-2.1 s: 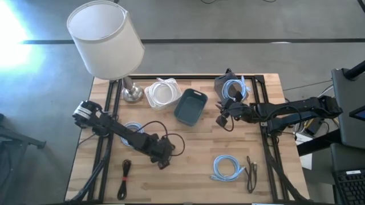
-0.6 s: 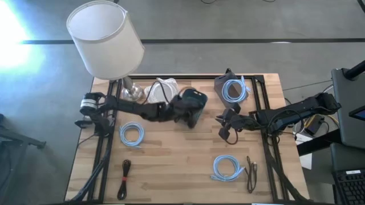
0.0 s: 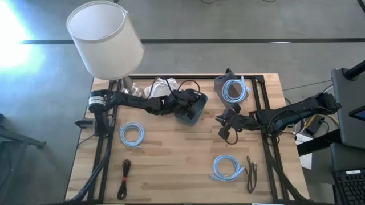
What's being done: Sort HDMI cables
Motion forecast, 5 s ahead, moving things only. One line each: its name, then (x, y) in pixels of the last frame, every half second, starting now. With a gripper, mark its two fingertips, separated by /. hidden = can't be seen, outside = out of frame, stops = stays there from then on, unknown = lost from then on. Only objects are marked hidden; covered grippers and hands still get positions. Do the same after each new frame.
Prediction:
coiled blue cable: (132, 134) (132, 134) (132, 134) (132, 134) (132, 134) (132, 134) (132, 134) (132, 134) (132, 134) (133, 134) (146, 128)
robot's left gripper: (192, 101)/(193, 102) (191, 103)/(192, 103) (189, 105)/(190, 106) (188, 104)/(190, 106) (195, 105)/(197, 107) (198, 118)/(200, 120) (188, 135)/(189, 137) (155, 127)/(158, 130) (144, 131)/(147, 133) (143, 136)/(147, 139) (152, 132)/(152, 132)
robot's right gripper: (216, 119)/(217, 117) (216, 119)/(217, 117) (216, 119)/(216, 117) (216, 119)/(216, 117) (216, 119)/(216, 117) (214, 118)/(214, 116) (211, 114)/(212, 112) (210, 106)/(212, 103) (210, 105)/(211, 101) (210, 106)/(211, 103) (208, 116)/(208, 114)

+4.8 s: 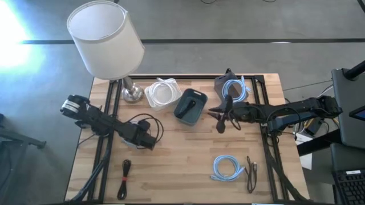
bundled black cable: (185, 109) (185, 109) (192, 109) stops
teal plastic bin: (190, 107) (190, 107) (197, 106) stops
coiled blue cable: (135, 133) (162, 121) (178, 119) (190, 121) (192, 122) (194, 123) (196, 124) (198, 123) (200, 116) (221, 92) (232, 82)
robot's left gripper: (144, 134)/(146, 136) (168, 128)/(168, 128) (182, 127)/(182, 127) (188, 132)/(188, 132) (190, 133)/(190, 134) (197, 137)/(197, 137) (197, 135)/(197, 137) (197, 136)/(197, 138) (196, 131)/(196, 137) stops
robot's right gripper: (208, 113)/(209, 110) (210, 124)/(210, 122) (207, 136)/(207, 131) (201, 140)/(201, 134) (199, 137)/(199, 131) (199, 140)/(199, 134) (199, 138)/(198, 134) (199, 136)/(199, 136) (200, 128)/(200, 128) (225, 100)/(225, 100) (236, 89)/(236, 89)

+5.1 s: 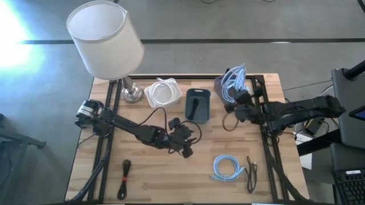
coiled blue cable: (226, 168) (226, 168) (226, 168) (226, 168) (226, 168) (226, 168) (226, 168) (226, 168) (226, 168) (226, 168) (226, 160)
gray plastic bin: (231, 90) (232, 90) (234, 90) (236, 90) stops
robot's right gripper: (235, 88)/(235, 88) (232, 91)/(232, 91) (231, 93)/(234, 91) (234, 88)/(237, 86) (231, 93)/(234, 91) (233, 96)/(238, 93) (228, 100)/(233, 96) (220, 123)/(222, 118) (224, 156)/(224, 150) (225, 159)/(226, 154) (225, 157)/(225, 156)

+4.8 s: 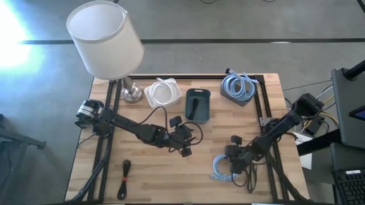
coiled blue cable: (226, 167) (225, 149) (229, 118) (241, 94) (243, 89) stops
robot's right gripper: (226, 158)/(226, 156) (226, 143)/(226, 142) (237, 108)/(237, 108) (252, 87)/(253, 86) (254, 86)/(255, 86) (255, 86)/(256, 86) (256, 86)/(257, 86) (255, 84)/(260, 84) (254, 82)/(260, 82) (253, 86)/(257, 86) (243, 87)/(247, 85)

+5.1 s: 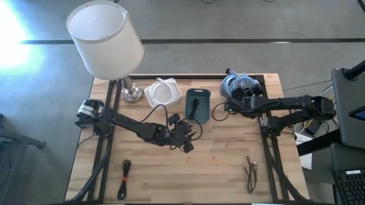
looped black cable: (251, 175) (251, 175) (251, 175) (251, 175) (251, 175) (251, 175) (251, 175) (255, 172) (256, 166) (232, 149) (216, 114)
robot's left gripper: (193, 126)/(195, 131) (192, 126)/(195, 131) (188, 129)/(191, 135) (196, 143)/(196, 149) (196, 140)/(197, 146) stops
robot's right gripper: (239, 89)/(242, 87) (227, 113)/(230, 111) (233, 145)/(235, 143) (248, 162)/(250, 160) (251, 164)/(253, 162) (254, 167)/(257, 165) (259, 169)/(262, 168) (257, 163)/(260, 162) (249, 158)/(249, 158) (228, 142)/(228, 142) (212, 106)/(212, 106)

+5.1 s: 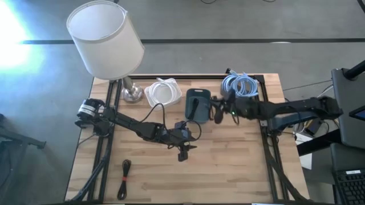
looped black cable: (213, 106) (201, 106) (198, 106) (196, 108) stops
black cable with red tie: (124, 179) (124, 179) (124, 179) (124, 179) (124, 179) (124, 179) (124, 179) (123, 179) (127, 171) (157, 151) (186, 121)
robot's left gripper: (196, 140)/(197, 146) (196, 141)/(197, 147) (195, 145)/(196, 151) (192, 151)/(192, 157) (162, 159)/(165, 165) (128, 168)/(133, 171) (125, 174)/(130, 177) (126, 173)/(130, 176) (132, 169)/(132, 169) (163, 149)/(164, 150) (193, 122)/(194, 123)
robot's right gripper: (209, 102)/(209, 101) (199, 98)/(199, 98) (196, 99)/(197, 99) (198, 101)/(199, 99) (197, 105)/(199, 101) (206, 113)/(207, 109) (213, 122)/(214, 117) (214, 121)/(214, 118) (214, 122)/(214, 118) (214, 125)/(215, 121) (221, 140)/(221, 137)

